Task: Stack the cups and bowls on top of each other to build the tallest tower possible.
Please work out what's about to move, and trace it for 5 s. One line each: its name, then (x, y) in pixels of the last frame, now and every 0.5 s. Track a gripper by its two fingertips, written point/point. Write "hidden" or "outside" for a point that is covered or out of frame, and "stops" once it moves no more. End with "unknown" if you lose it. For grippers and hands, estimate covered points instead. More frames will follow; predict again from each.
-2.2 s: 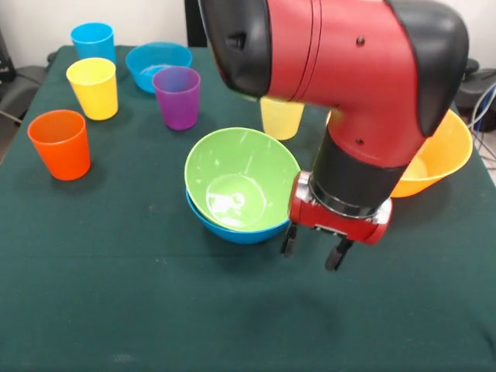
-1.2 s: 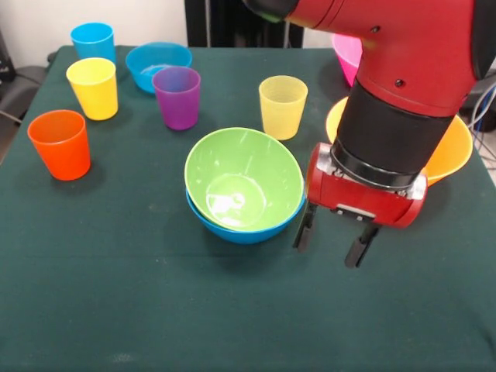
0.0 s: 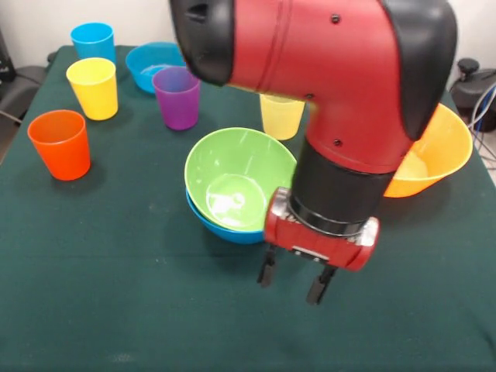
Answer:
gripper: (308, 301)/(272, 288) (270, 313)/(233, 298) (271, 336)/(233, 320) (275, 338)/(238, 322) (277, 325)/(241, 309) (301, 272)/(261, 256) (368, 194)/(324, 178) (388, 129)/(346, 114) (345, 96)/(306, 82) (287, 90)/(248, 74) (295, 95)/(256, 80)

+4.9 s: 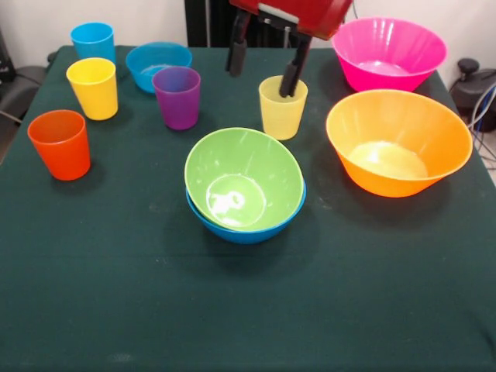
gripper: (282, 93)/(243, 77) (325, 103)/(285, 90) (331, 104)/(289, 91) (320, 113)/(278, 100) (311, 130)/(270, 118) (300, 148)/(261, 135) (320, 154)/(282, 142) (385, 148)/(347, 138) (401, 155)/(362, 146) (390, 172)/(350, 163) (351, 187)/(315, 177)

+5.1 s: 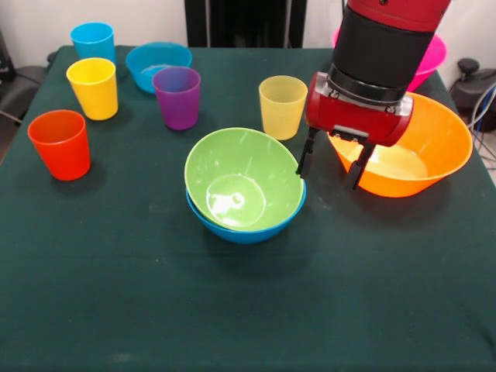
gripper: (348, 188)/(313, 178) (343, 177)/(310, 168) (356, 148)/(319, 137) (370, 107)/(328, 96) (373, 92)/(330, 81) (354, 98)/(312, 87) (328, 106)/(287, 94) (312, 143)/(273, 132) (305, 153)/(270, 143) (311, 156)/(278, 146) (326, 155)/(293, 146)

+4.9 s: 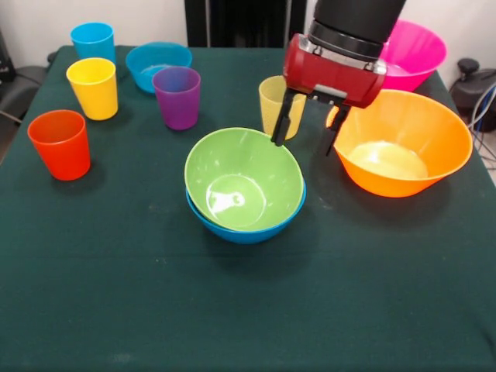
green bowl: (244, 180) (244, 180) (244, 180) (244, 180) (254, 169) (230, 169) stops
round blue bowl: (246, 197) (246, 197) (246, 197) (246, 197) (252, 185) (230, 180) stops
gripper: (324, 155)/(291, 146) (361, 157)/(329, 149) (376, 164)/(346, 157) (353, 178)/(325, 172) (348, 206)/(320, 201) (344, 206)/(316, 201) (351, 145)/(320, 137) (366, 107)/(331, 98) (370, 102)/(335, 93) (354, 98)/(321, 90) (336, 93)/(305, 87)

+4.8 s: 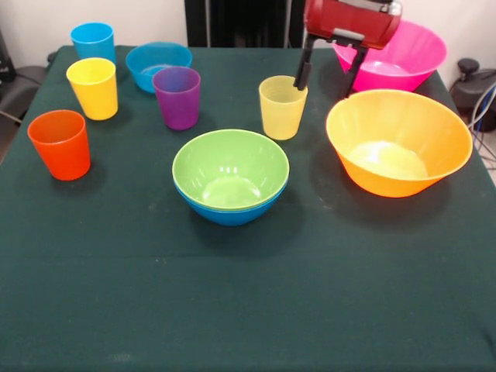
gripper: (341, 97)/(310, 90) (332, 82)/(303, 76) (349, 80)/(320, 74) (397, 81)/(368, 77) (392, 97)/(362, 94) (366, 125)/(336, 122) (332, 135)/(303, 132) (333, 136)/(303, 134) (339, 136)/(309, 133) (344, 136)/(314, 134) (349, 144)/(320, 142)

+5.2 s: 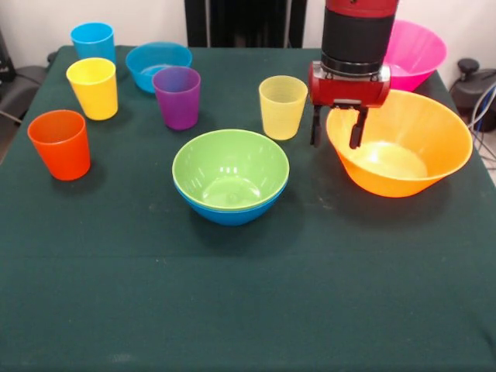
large orange bowl: (398, 143) (395, 139) (387, 135) (391, 159) (391, 160) (389, 165) (380, 155) (381, 137) (401, 128) (384, 122) (331, 119)
gripper: (353, 149)/(324, 147) (345, 170)/(317, 168) (341, 173)/(323, 172) (330, 173)/(321, 173) (329, 174)/(321, 174) (331, 170)/(325, 170) (311, 141)/(311, 141) (319, 129)/(319, 129) (339, 121)/(339, 121) (311, 116)/(311, 116) (230, 109)/(230, 109)

